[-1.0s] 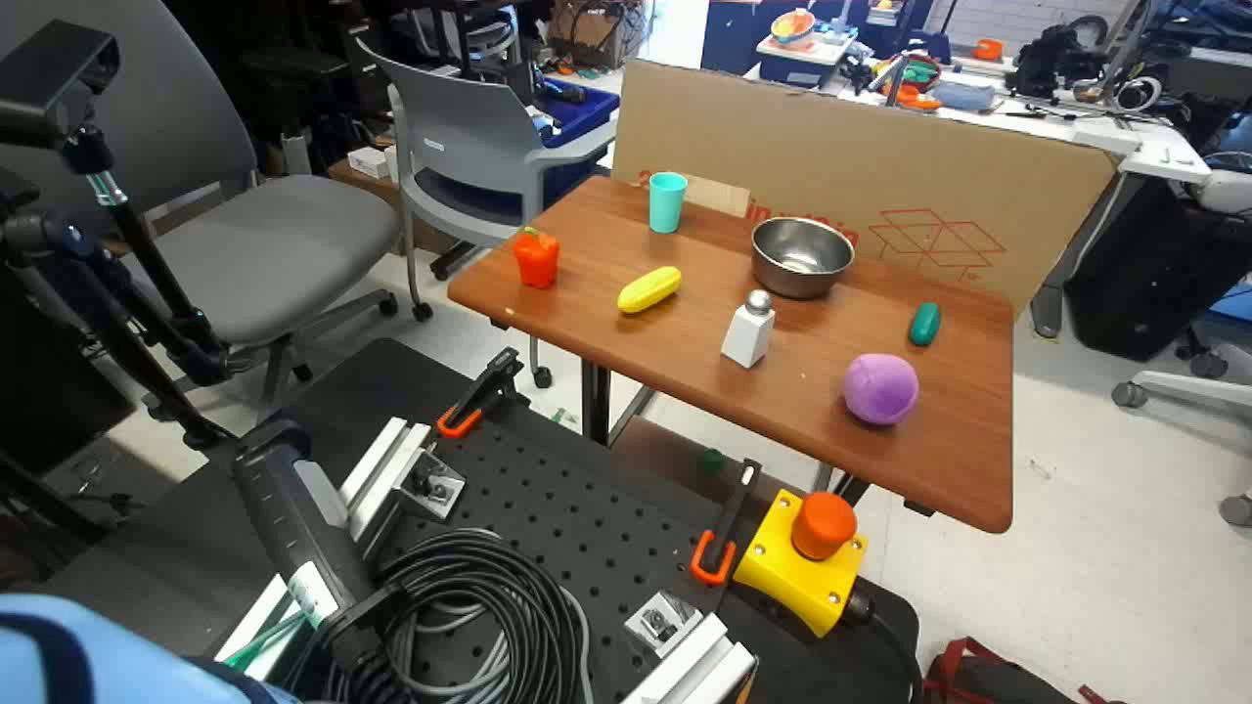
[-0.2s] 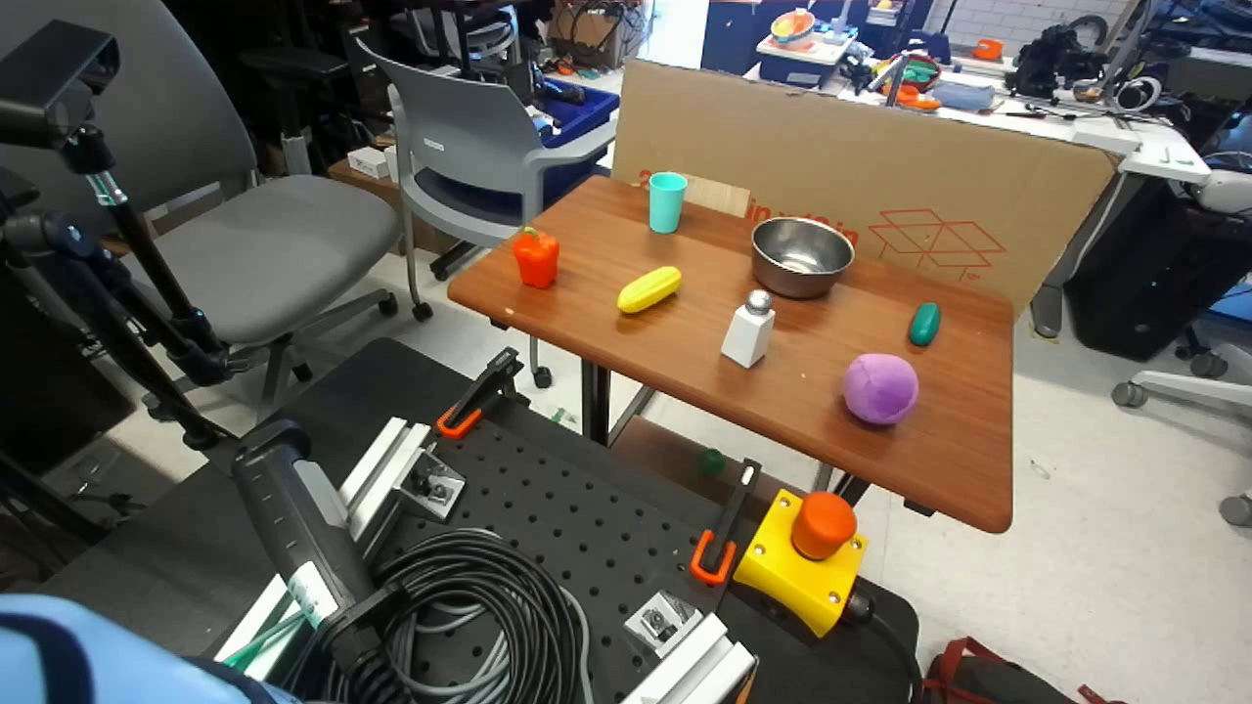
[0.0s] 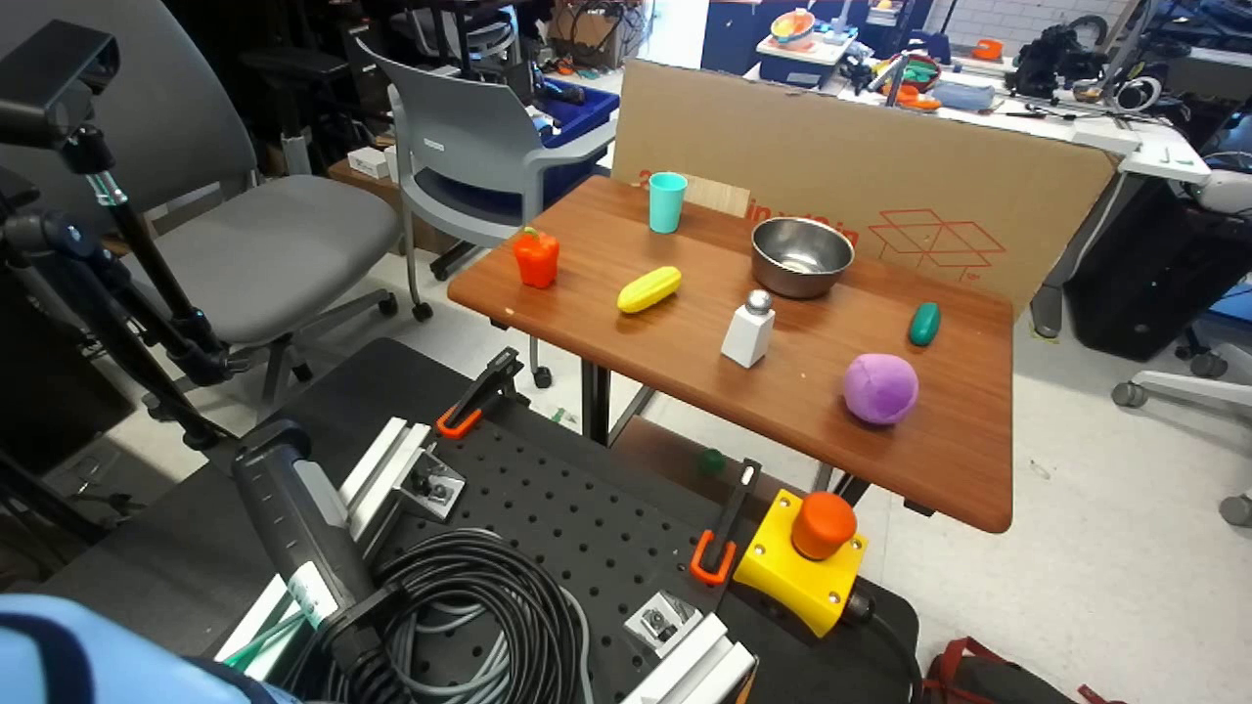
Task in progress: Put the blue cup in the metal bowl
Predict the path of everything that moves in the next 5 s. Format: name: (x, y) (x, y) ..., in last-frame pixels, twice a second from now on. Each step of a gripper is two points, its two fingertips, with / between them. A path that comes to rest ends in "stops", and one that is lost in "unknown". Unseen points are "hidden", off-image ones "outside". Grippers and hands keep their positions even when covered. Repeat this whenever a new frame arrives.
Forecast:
blue plastic cup: (667, 201) (667, 201) (667, 201) (667, 201) (667, 201) (667, 201) (667, 201) (667, 201) (668, 203) (681, 190) (716, 144)
gripper: outside outside outside (777, 69)/(675, 52) (776, 119)/(692, 102) (755, 151)/(680, 138) (746, 176)/(677, 166) (736, 194)/(670, 183) (711, 213)/(676, 207) (678, 203)/(675, 202) (699, 142)/(696, 141)

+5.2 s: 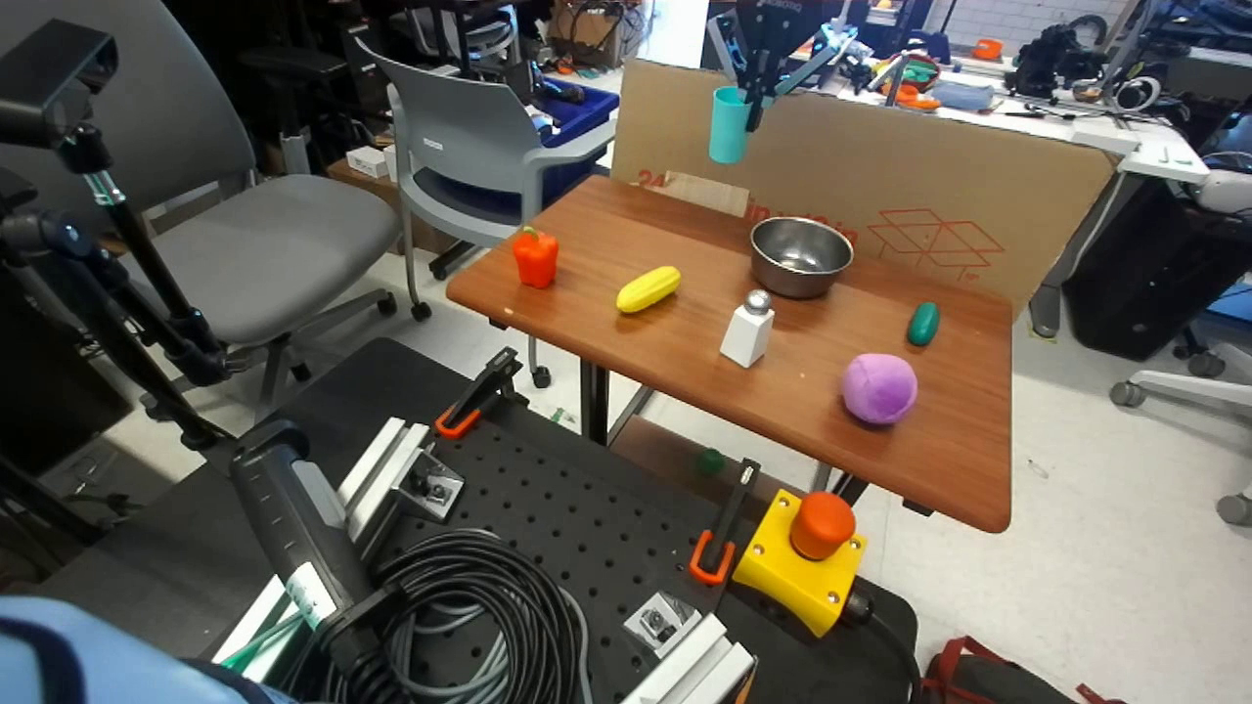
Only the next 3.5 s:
blue plastic cup: (730, 125) (817, 165) (809, 210) (802, 228) (804, 225) (806, 243) stops
gripper: (750, 131)/(747, 130) (862, 177)/(858, 176) (829, 221)/(826, 220) (824, 238)/(821, 237) (820, 234)/(817, 233) (824, 250)/(818, 248) (831, 245)/(789, 232) (842, 139)/(761, 123)

